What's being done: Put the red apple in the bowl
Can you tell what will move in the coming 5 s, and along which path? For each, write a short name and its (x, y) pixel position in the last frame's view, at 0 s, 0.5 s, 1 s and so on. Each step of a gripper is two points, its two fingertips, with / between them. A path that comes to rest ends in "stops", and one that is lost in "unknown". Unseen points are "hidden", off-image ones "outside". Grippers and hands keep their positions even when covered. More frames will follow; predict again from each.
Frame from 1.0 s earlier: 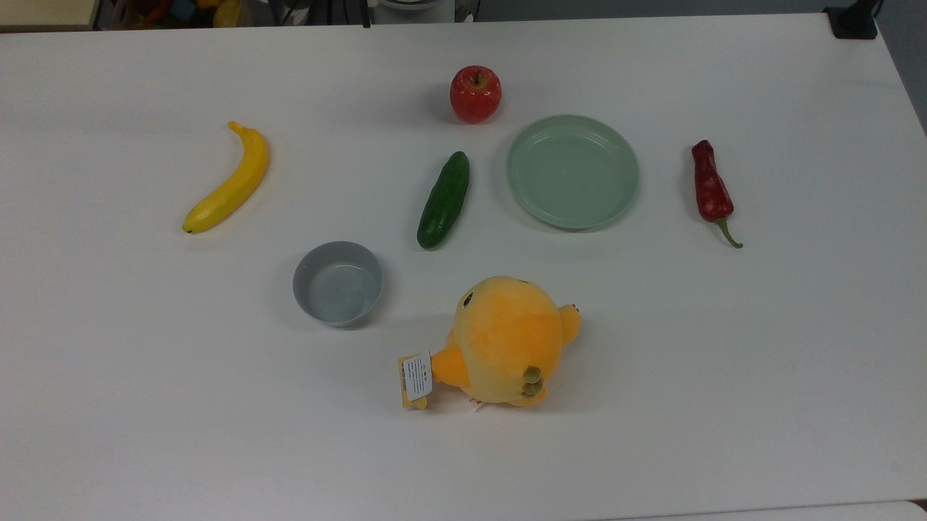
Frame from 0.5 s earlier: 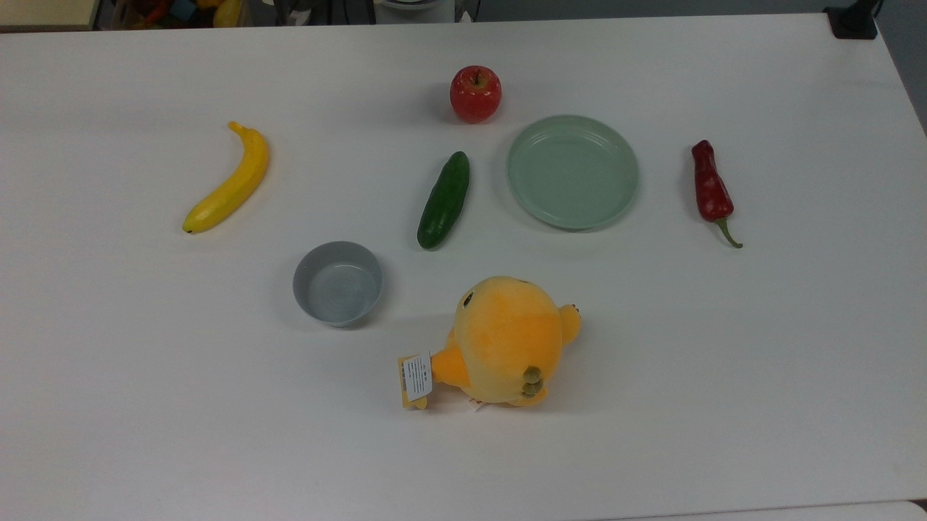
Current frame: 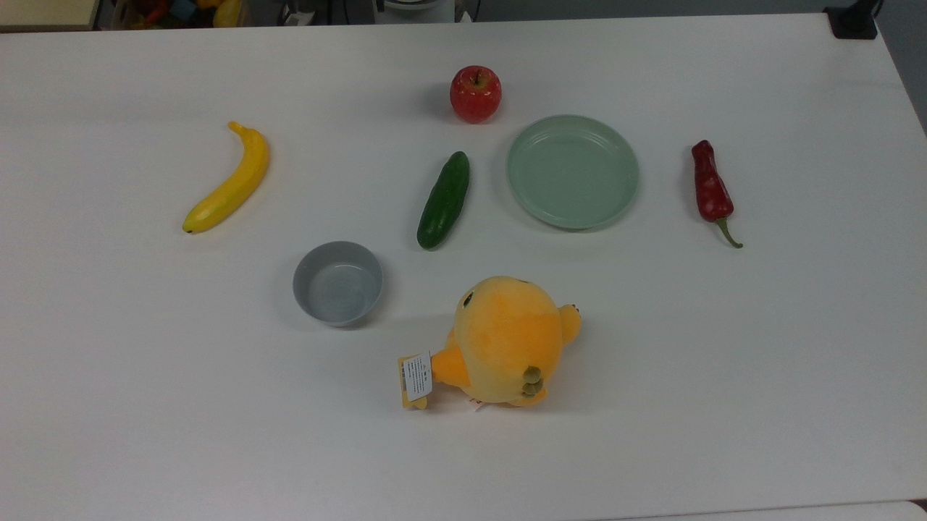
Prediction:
red apple: (475, 94) (475, 94) (475, 94) (475, 94) (475, 94) (475, 94) (475, 94) (474, 96) (475, 97) (473, 102) (431, 122)
gripper: (299, 8)/(377, 7) (303, 8)/(381, 6) (326, 30)/(403, 25) (395, 39)/(462, 29) (427, 51)/(487, 37) (443, 84)/(497, 68) (444, 91)/(497, 73) (451, 102)/(499, 82) (456, 105)/(497, 87) (457, 107)/(499, 89) (416, 112)/(469, 98)

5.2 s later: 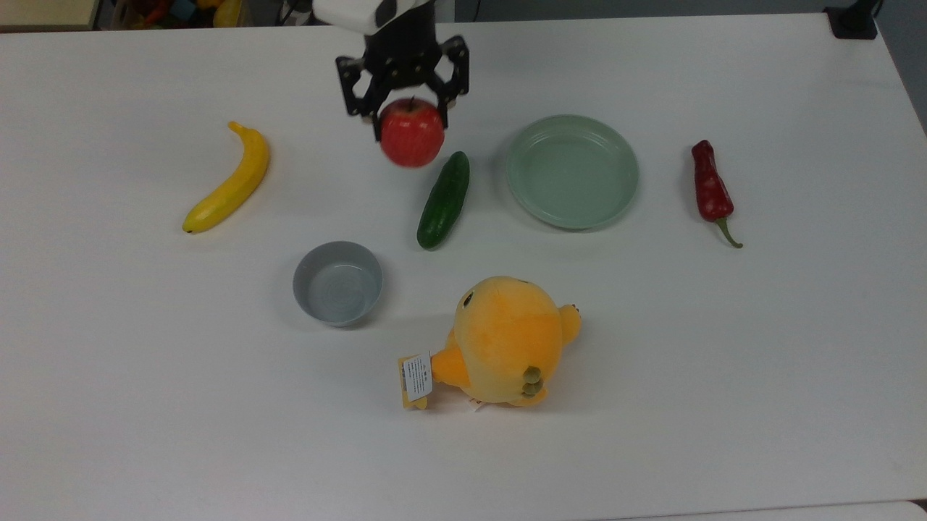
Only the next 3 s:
red apple: (411, 132) (377, 215) (356, 243) (347, 258) (340, 276) (336, 290) (336, 291)
gripper: (380, 139)/(438, 128) (349, 225)/(409, 217) (324, 245)/(380, 238) (316, 259)/(371, 251) (308, 258)/(375, 249) (301, 216)/(373, 211) (336, 75)/(411, 69)

